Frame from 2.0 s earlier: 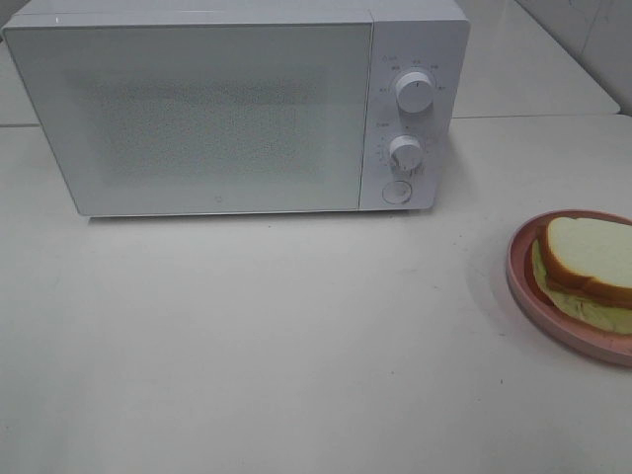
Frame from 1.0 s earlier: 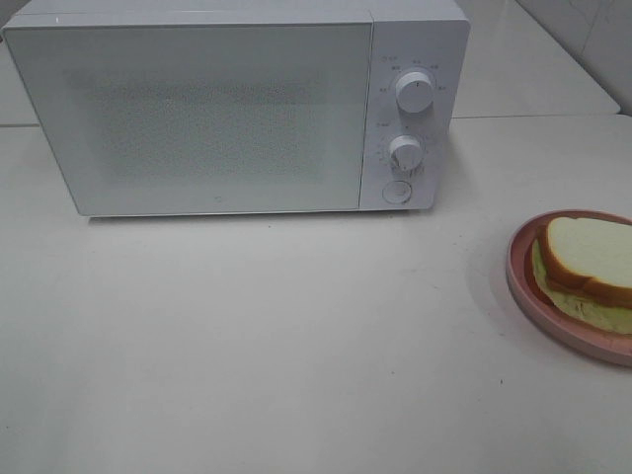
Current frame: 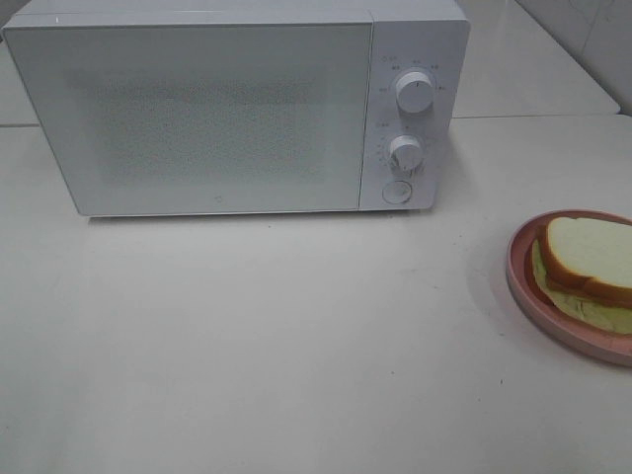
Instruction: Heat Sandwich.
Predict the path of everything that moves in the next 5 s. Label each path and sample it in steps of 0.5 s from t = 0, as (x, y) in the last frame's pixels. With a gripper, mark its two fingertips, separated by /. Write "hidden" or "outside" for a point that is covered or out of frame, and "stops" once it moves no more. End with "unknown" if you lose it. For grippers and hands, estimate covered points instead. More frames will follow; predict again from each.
black robot gripper: outside outside outside outside outside outside outside (604, 30)/(608, 22) (458, 107)/(462, 100) (415, 160)/(418, 153) (409, 175)/(411, 168)

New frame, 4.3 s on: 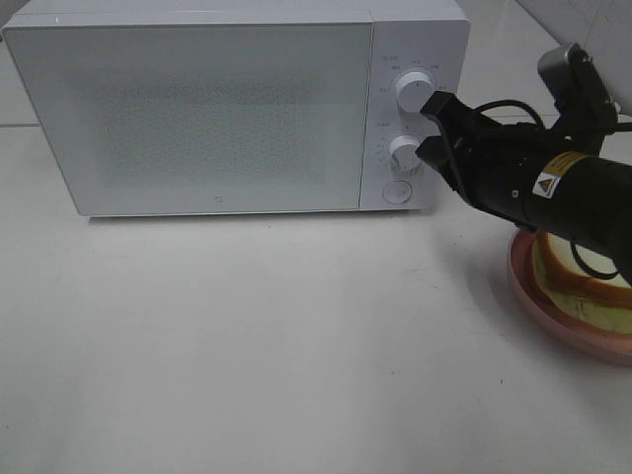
white microwave door: (201, 118) (201, 118) (201, 118) (201, 118) (201, 118) (201, 118) (198, 133) (171, 175) (126, 213) (111, 225) (111, 225)
black robot gripper: (417, 154)/(421, 147) (411, 169)/(414, 162) (406, 184)/(407, 177) (399, 196)/(399, 190) (387, 196)/(387, 189) (386, 195)/(386, 188) (386, 195)/(386, 188) (386, 195)/(386, 188) (386, 195)/(386, 188) (402, 180)/(402, 173) (431, 157)/(431, 150)

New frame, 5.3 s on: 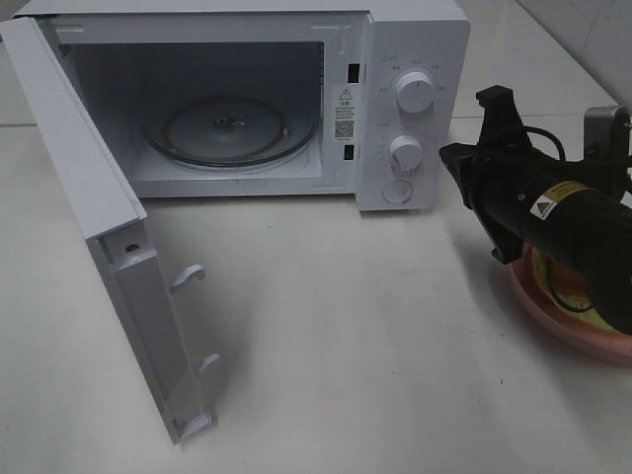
black robot gripper: (440, 155)/(440, 148) (423, 173)/(425, 166) (406, 192)/(410, 184) (404, 159)/(409, 152) (417, 131)/(421, 125) (497, 192)/(508, 187) (524, 251)/(590, 240) (514, 276)/(577, 265) (502, 296)/(557, 287) (495, 314)/(535, 305) (511, 312)/(530, 303)

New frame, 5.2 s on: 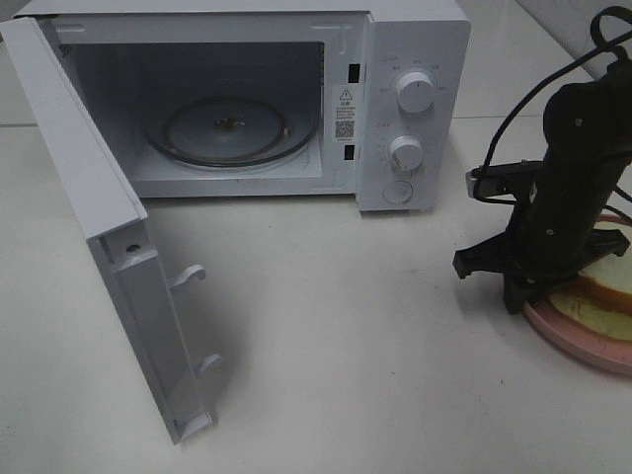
pink plate with sandwich: (610, 292) (624, 287) (630, 278) (612, 278) (523, 254) (419, 243) (367, 240) (314, 211) (243, 155) (223, 112) (227, 117)
black robot gripper: (513, 312)/(529, 302) (552, 318)/(565, 309) (585, 333)/(596, 321) (586, 328)/(596, 315) (539, 312)/(548, 298) (479, 304)/(487, 289) (435, 296)/(443, 280) (379, 263)/(387, 248) (298, 199)/(305, 186) (267, 158)/(274, 145) (265, 158)/(271, 146)

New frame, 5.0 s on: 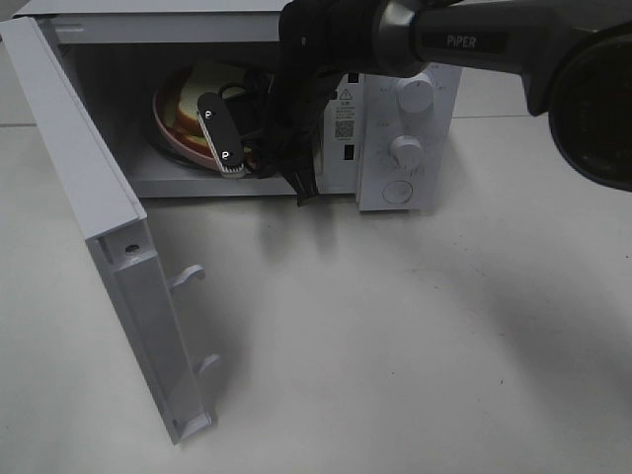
pink plate with sandwich: (227, 117) (229, 111) (233, 108) (240, 113) stops
black robot gripper: (265, 158)/(271, 146) (264, 154)/(269, 142) (263, 150)/(269, 139) (266, 155)/(268, 137) (268, 176)/(271, 136) (291, 206)/(299, 172) (323, 209)/(338, 182) (328, 185)/(359, 156) outside outside outside

